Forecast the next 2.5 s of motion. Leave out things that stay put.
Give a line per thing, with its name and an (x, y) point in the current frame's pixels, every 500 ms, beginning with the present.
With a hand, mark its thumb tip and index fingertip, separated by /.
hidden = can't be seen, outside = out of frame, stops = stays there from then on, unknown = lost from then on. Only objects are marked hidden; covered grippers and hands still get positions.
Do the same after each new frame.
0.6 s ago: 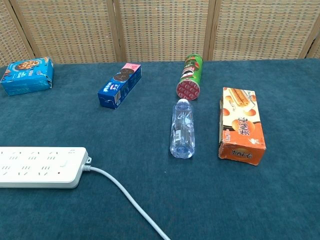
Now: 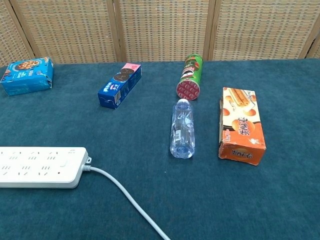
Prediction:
robot hand: outside (0, 146)/(33, 140) (29, 159)/(59, 154) (36, 167)/(65, 162) (31, 154)/(63, 147) outside

